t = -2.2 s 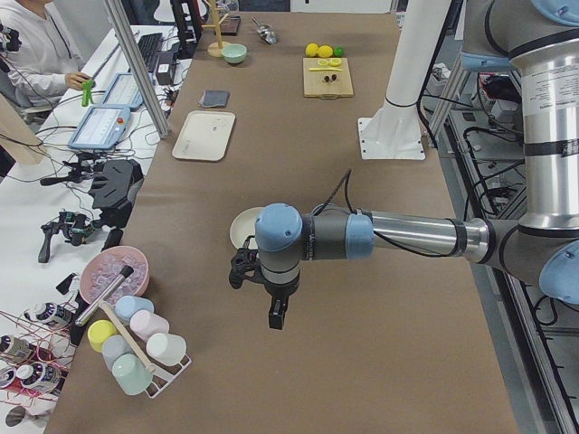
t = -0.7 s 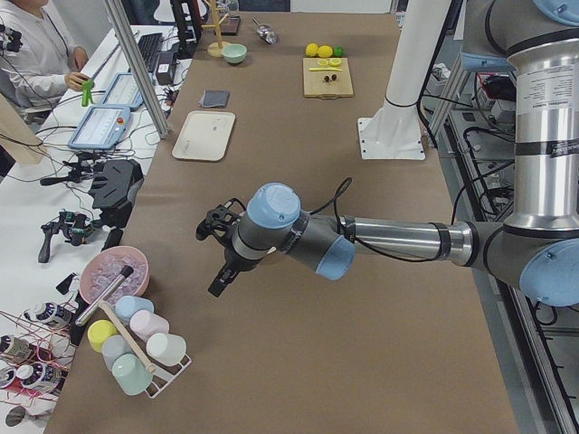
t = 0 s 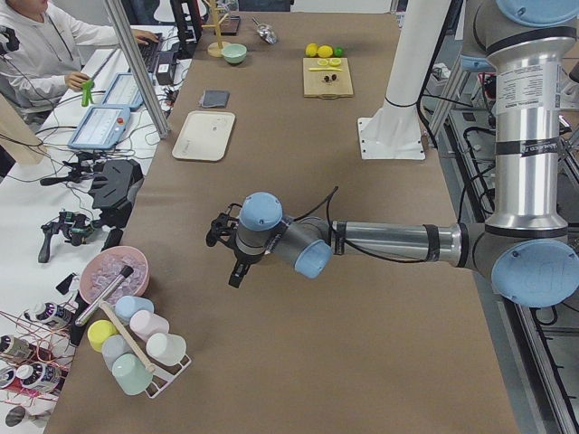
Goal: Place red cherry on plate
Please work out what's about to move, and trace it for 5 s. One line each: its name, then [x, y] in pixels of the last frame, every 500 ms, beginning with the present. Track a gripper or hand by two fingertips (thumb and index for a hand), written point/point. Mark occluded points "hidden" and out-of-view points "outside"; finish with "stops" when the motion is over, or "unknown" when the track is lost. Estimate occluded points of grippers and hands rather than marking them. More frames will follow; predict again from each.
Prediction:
cream round plate: hidden hidden hidden [261, 214] [269, 180] [276, 146] [287, 129] stops
hand on the right: [147, 42]/[158, 40] [146, 42]/[157, 40] [145, 41]/[155, 41] [140, 41]/[149, 41] [129, 43]/[136, 43] [118, 45]/[124, 45] [114, 46]/[119, 46] [114, 47]/[119, 47] [104, 43]/[110, 42] [96, 45]/[102, 43] [90, 53]/[96, 51]
robot's left gripper: [237, 282]/[250, 255] [246, 274]/[255, 249] [253, 265]/[259, 245] [260, 253]/[261, 249] [259, 219]/[260, 217] [273, 167]/[273, 166] [290, 145]/[290, 144] [286, 154]/[286, 139] [263, 160]/[267, 139] [224, 197]/[237, 175] [216, 217]/[233, 194]
robot's right gripper: [290, 10]/[289, 4] [289, 29]/[289, 23] [290, 30]/[289, 24] [290, 30]/[289, 24] [291, 29]/[290, 23] [291, 29]/[290, 23] [291, 29]/[291, 23] [291, 32]/[292, 27] [299, 51]/[302, 45] [314, 69]/[316, 62] [330, 80]/[328, 72]

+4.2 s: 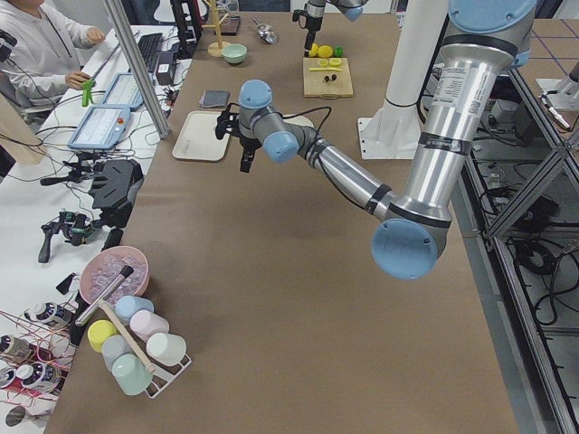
dark red cherry: [327, 79] [327, 79] [327, 79] [327, 79] [320, 84] [314, 90] [307, 97] [295, 120] [287, 137] stops
dark red cherry: [334, 77] [334, 77] [334, 77] [334, 77] [328, 83] [322, 90] [315, 96] [303, 120] [296, 136] stops
hand on the right: [99, 41]/[105, 38] [93, 49]/[99, 46] [88, 57]/[94, 54] [83, 64]/[88, 63] stops
robot's left gripper: [246, 172]/[253, 150] [217, 210]/[233, 187] [217, 218]/[233, 195] [218, 219]/[234, 196] [218, 220]/[235, 197] [220, 223]/[236, 200] [220, 224]/[235, 200] [219, 227]/[235, 203] [226, 249]/[240, 223] [227, 298]/[239, 268] [242, 321]/[252, 288]
robot's right gripper: [305, 60]/[308, 54] [322, 75]/[322, 67] [332, 82]/[330, 74] [333, 84]/[330, 77] [332, 84]/[331, 81] [323, 86]/[322, 84] [315, 101]/[315, 98] [297, 122]/[299, 118] [286, 113]/[294, 103] [285, 76]/[288, 65] [280, 34]/[279, 24]

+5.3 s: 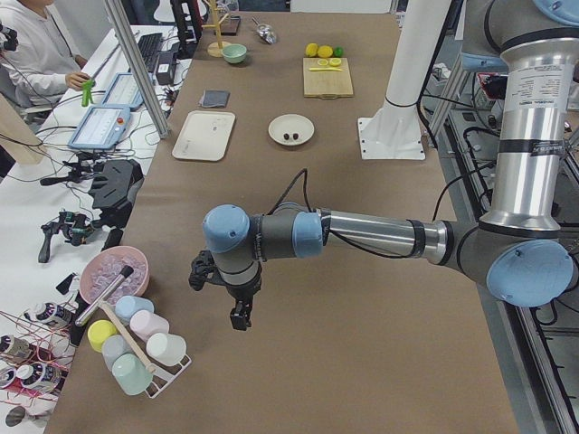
robot's right gripper: [287, 12]/[284, 4] outside outside outside stops

